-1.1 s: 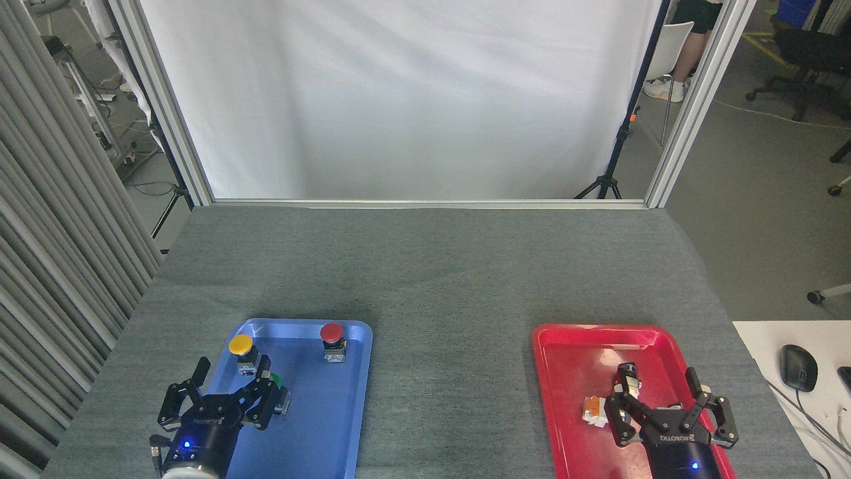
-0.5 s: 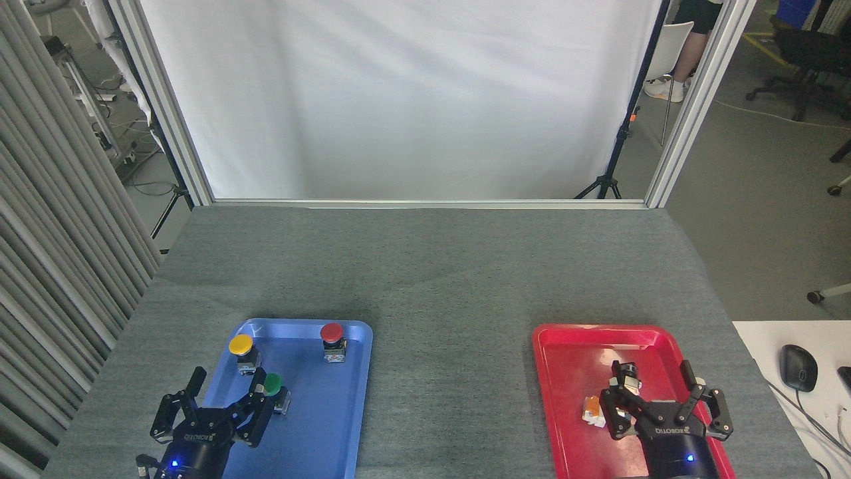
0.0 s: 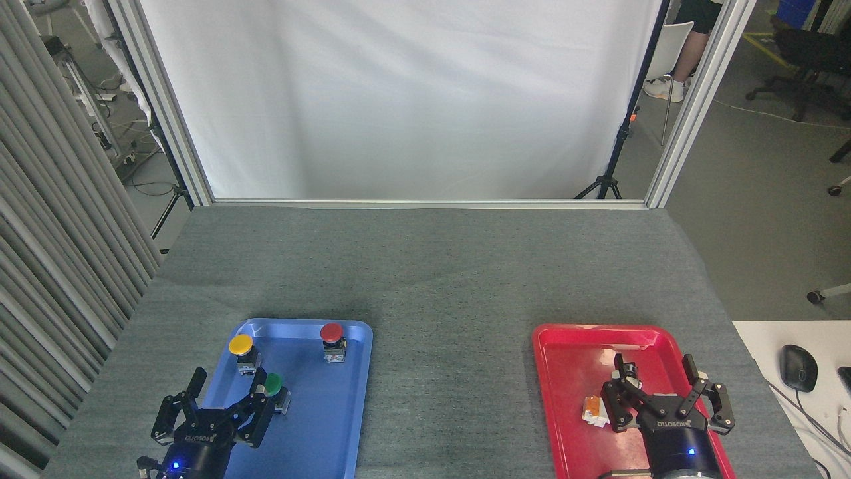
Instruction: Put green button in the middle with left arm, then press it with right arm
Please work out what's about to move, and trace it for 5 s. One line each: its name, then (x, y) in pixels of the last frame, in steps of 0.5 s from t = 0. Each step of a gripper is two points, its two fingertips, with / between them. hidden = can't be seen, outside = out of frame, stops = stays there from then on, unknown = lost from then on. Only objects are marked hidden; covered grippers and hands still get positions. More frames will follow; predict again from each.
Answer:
green push button: (274, 394) (274, 394) (274, 394) (274, 394) (274, 394) (274, 394) (274, 394) (274, 394) (282, 388) (359, 371) (430, 369)
robot's left gripper: (202, 366)/(257, 365) (203, 373)/(257, 373) (202, 370)/(256, 370) (209, 375)/(262, 375) (232, 392)/(283, 396) (244, 400)/(291, 403) (251, 394)/(292, 396) (255, 385)/(289, 387) (279, 384)/(280, 384) (365, 351)/(365, 351) (443, 356)/(443, 356)
robot's right gripper: (684, 357)/(621, 357) (683, 356)/(620, 356) (660, 354)/(600, 355) (626, 380)/(568, 381) (624, 385)/(566, 386) (621, 382)/(563, 383) (608, 378)/(550, 380) (600, 376)/(542, 378) stops

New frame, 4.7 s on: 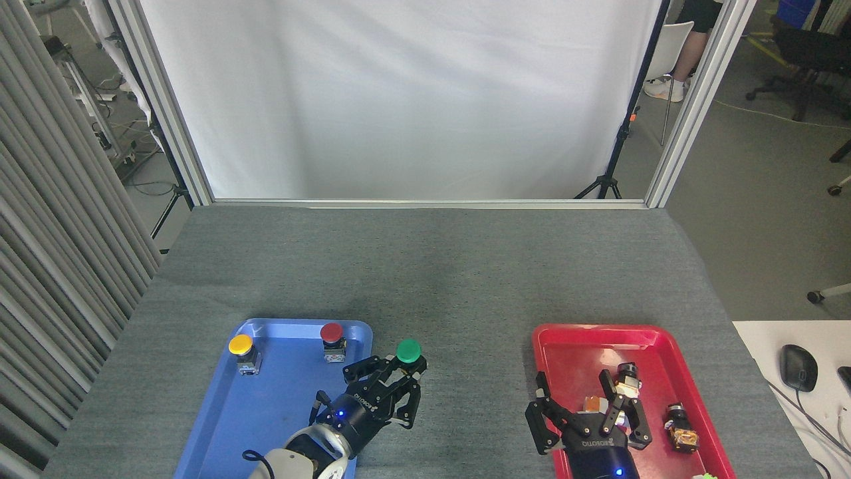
green push button: (410, 362) (444, 374) (464, 391) (465, 403) stops
robot's left gripper: (414, 350)/(414, 350) (450, 364)/(450, 364) (469, 381)/(470, 382) (444, 379)/(484, 407) (445, 382)/(489, 412) (272, 379)/(328, 385) (227, 389)/(283, 392) (229, 390)/(285, 393) (229, 390)/(284, 393) (227, 391)/(283, 393) (221, 392)/(276, 393)
robot's right gripper: (600, 373)/(542, 375) (602, 379)/(544, 382) (605, 380)/(547, 384) (607, 381)/(549, 385) (592, 379)/(542, 384) (512, 384)/(508, 385) (473, 387)/(471, 387) (470, 393)/(467, 395) (504, 370)/(472, 377) (623, 401)/(563, 402) (662, 405)/(601, 406)

